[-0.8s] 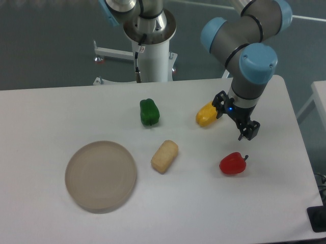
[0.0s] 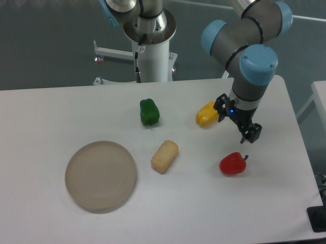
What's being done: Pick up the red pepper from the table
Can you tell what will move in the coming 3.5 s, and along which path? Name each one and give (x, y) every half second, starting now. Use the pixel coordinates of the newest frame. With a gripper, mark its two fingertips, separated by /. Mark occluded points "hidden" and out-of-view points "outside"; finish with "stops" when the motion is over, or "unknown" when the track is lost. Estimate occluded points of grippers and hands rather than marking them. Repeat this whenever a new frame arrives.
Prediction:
red pepper: (233, 163) (233, 163) (233, 163) (233, 163) (233, 163) (232, 164) (229, 159) (225, 148)
gripper: (243, 141)/(222, 121) (245, 153)/(224, 134) (247, 171)/(231, 149) (241, 177)/(227, 155) (240, 176)/(228, 153) (241, 169)/(232, 152) (243, 168)/(233, 156) (230, 147)/(220, 138)

